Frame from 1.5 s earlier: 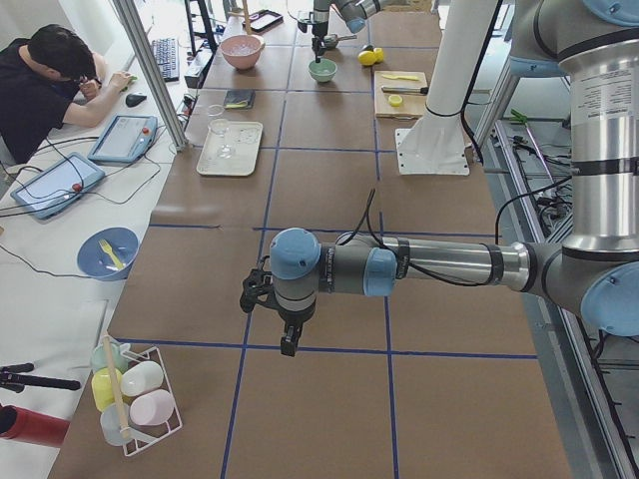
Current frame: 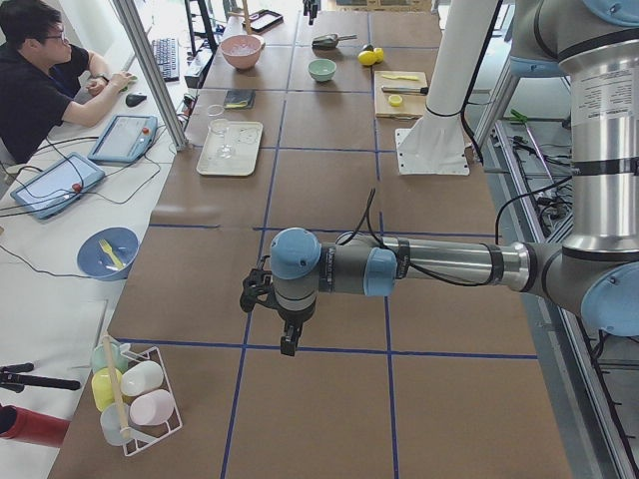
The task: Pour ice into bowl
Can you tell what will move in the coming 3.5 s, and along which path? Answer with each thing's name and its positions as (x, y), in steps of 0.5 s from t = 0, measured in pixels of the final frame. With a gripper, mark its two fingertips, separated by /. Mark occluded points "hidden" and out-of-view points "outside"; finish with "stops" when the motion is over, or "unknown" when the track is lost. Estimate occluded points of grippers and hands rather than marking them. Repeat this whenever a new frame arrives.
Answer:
robot's right gripper: (312, 13)/(308, 4) (323, 7)/outside (327, 8)/(326, 1) stops

